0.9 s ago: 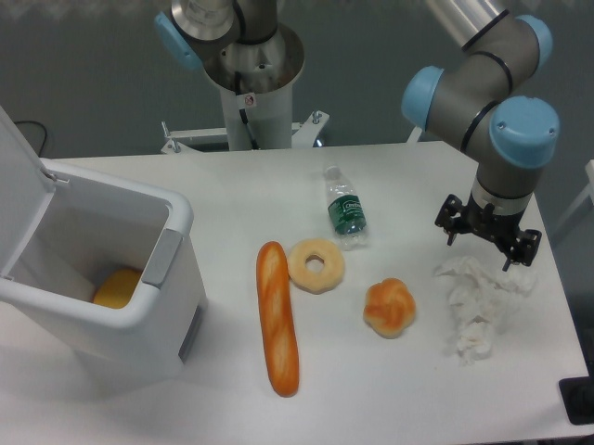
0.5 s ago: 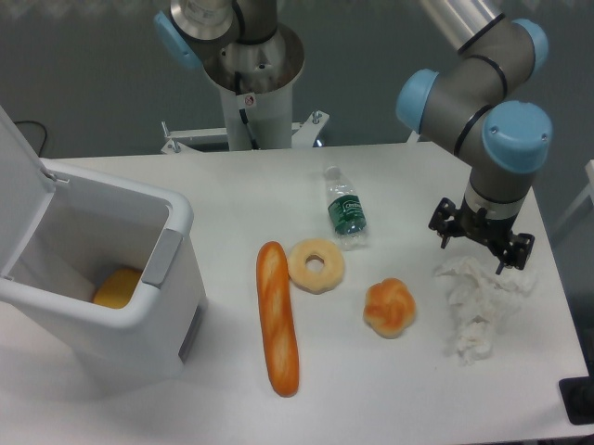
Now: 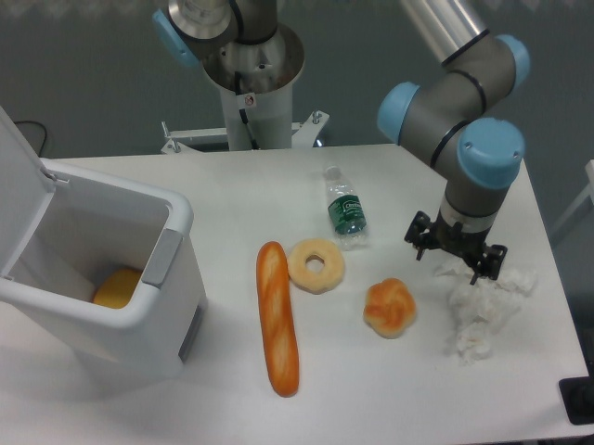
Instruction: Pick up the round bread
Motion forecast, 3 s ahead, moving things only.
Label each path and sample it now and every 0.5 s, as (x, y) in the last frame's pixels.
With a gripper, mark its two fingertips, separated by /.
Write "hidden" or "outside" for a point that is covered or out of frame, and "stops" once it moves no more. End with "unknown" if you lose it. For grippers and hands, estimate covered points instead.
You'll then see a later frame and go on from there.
round knotted bread roll: (390, 307) (390, 307) (390, 307) (388, 308) (391, 311) (414, 311) (444, 308)
gripper: (472, 276)/(423, 254) (444, 301)/(399, 279) (426, 301)/(382, 279) (416, 299)/(378, 280) (399, 291)/(399, 291) (426, 294)/(426, 294) (459, 284)/(459, 284)

